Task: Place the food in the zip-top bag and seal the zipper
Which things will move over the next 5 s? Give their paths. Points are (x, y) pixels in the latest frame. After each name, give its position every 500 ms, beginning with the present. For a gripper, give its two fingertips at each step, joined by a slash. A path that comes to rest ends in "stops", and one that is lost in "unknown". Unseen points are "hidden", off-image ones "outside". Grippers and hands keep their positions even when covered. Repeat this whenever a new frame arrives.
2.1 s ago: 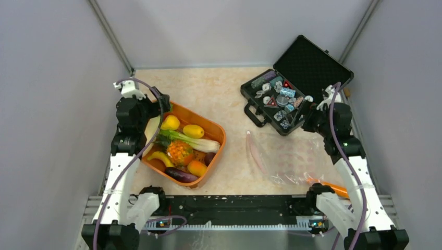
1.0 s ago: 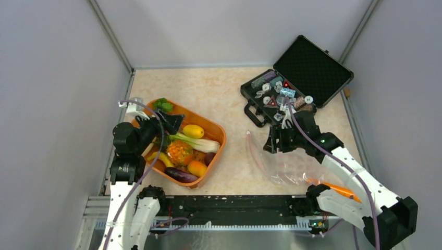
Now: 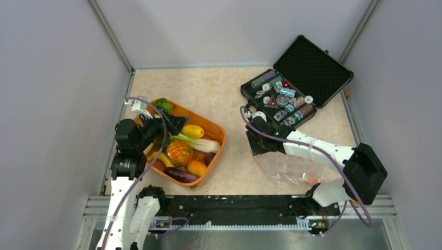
clear zip-top bag: (289, 158) (289, 157) (289, 155) (287, 152) (286, 151) (285, 151) (281, 150) (269, 141) (245, 122) (234, 127) (233, 127)
robot's left gripper: (173, 119)/(187, 117) (178, 120)/(192, 122) (205, 128)/(218, 138) (233, 137)/(248, 146) (244, 136)/(259, 139) (251, 138)/(259, 139) (255, 140)/(255, 140) (247, 128)/(247, 128) (220, 109)/(220, 109) (212, 114)/(212, 114) (211, 116)/(211, 116)
robot's right gripper: (254, 150)/(262, 148) (259, 148)/(260, 148) (264, 140)/(264, 140) (265, 136)/(265, 136) (263, 135)/(263, 135) (264, 134)/(264, 134) (260, 135)/(262, 135) (278, 135)/(291, 136) (272, 141)/(285, 145) (263, 146)/(269, 152) (263, 147)/(268, 153)

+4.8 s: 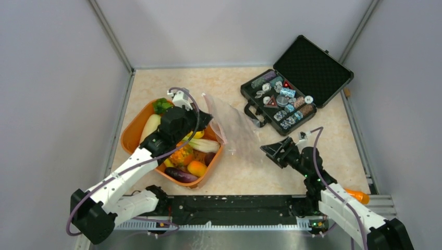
clear zip-top bag: (233, 127) (233, 128) (231, 128) (229, 128) (228, 128) (236, 126) (246, 128) (252, 139) (259, 146) stops
robot's left gripper: (212, 116)/(212, 116) (210, 115)/(210, 115) (208, 116)/(208, 116) (206, 117)/(206, 117) (205, 117)/(205, 117) (199, 116)/(199, 116) (213, 120)/(213, 120) (226, 124)/(226, 124) (236, 130)/(236, 130) (238, 123)/(238, 123) (235, 120)/(235, 120)
robot's right gripper: (261, 146)/(267, 153) (261, 149)/(265, 155) (260, 153)/(265, 159) (255, 153)/(259, 158) (256, 154)/(256, 154) (268, 142)/(268, 142) (277, 142)/(279, 143) (280, 116)/(295, 118) (267, 125)/(278, 125) (242, 131)/(256, 128) (232, 133)/(248, 129)

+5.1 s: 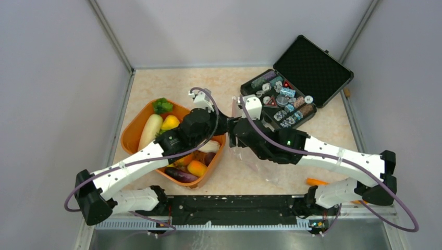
robot's left gripper: (234, 120)/(234, 120) (231, 120)/(231, 120) (238, 126)/(238, 126) (239, 127)/(239, 127) (234, 126)/(234, 126) (230, 128)/(230, 128) (240, 134)/(247, 135) (247, 134)/(247, 134) (247, 129)/(247, 129) (236, 129)/(236, 129) (222, 131)/(227, 131)
robot's right gripper: (230, 132)/(246, 128) (235, 131)/(242, 129) (243, 126)/(247, 125) (246, 128)/(249, 127) (254, 124)/(254, 124) (267, 119)/(267, 119) (256, 129)/(256, 129) (252, 130)/(261, 127) (251, 132)/(258, 129) (259, 128)/(259, 128) (262, 130)/(262, 130)

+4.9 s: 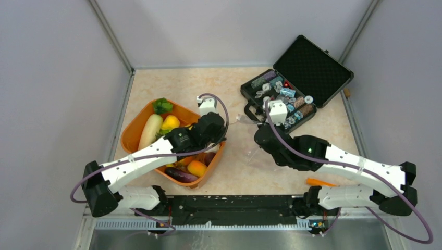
robot's left gripper: (222, 130)/(223, 130) (223, 129)/(238, 131) (185, 128)/(205, 124) (181, 134)/(200, 132) (186, 130)/(205, 133) (187, 127)/(205, 132) (189, 123)/(196, 124) (183, 128)/(202, 131) (186, 129)/(205, 130) (187, 134)/(205, 129) (188, 133)/(200, 128)
robot's right gripper: (263, 129)/(263, 129) (257, 126)/(257, 126) (251, 124)/(251, 124) (249, 125)/(250, 125) stops

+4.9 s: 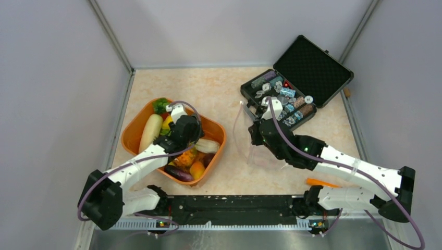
yellow oval mango: hidden hidden hidden hidden hidden hidden hidden (188, 117) (199, 119) (219, 122) (232, 125)
robot's left gripper: (188, 133)/(201, 128) (187, 130)/(201, 125) (184, 127)/(202, 121) (184, 126)/(202, 120) (181, 129)/(199, 126) (179, 129)/(194, 127) (179, 128)/(189, 127) (176, 126)/(187, 125) (195, 125)/(203, 128) (212, 134)/(217, 141) (227, 132)/(234, 137)

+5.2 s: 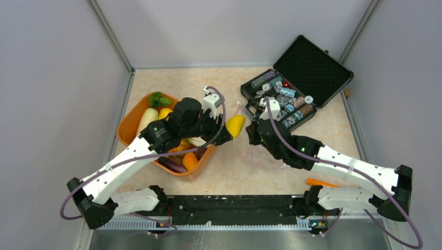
clear zip-top bag: (260, 140) (260, 140) (261, 140) (260, 138) (258, 133) stops
yellow oval mango: (235, 126) (239, 126) (240, 135) (251, 148) (264, 154) stops
robot's left gripper: (224, 133)/(232, 137) (227, 131)/(235, 135) (226, 132)/(235, 137) (221, 126)/(240, 135) (178, 115)/(201, 116) (155, 123)/(176, 118) (158, 125)/(178, 120) (157, 112)/(176, 107) (160, 110)/(179, 109) (163, 112)/(180, 116) (164, 113)/(173, 117)
robot's right gripper: (247, 127)/(248, 127) (247, 127)/(248, 127) (247, 127)/(247, 127) (251, 124)/(251, 124) (258, 119)/(259, 119) (253, 122)/(253, 122) (252, 123)/(253, 123) (253, 124)/(253, 124) stops

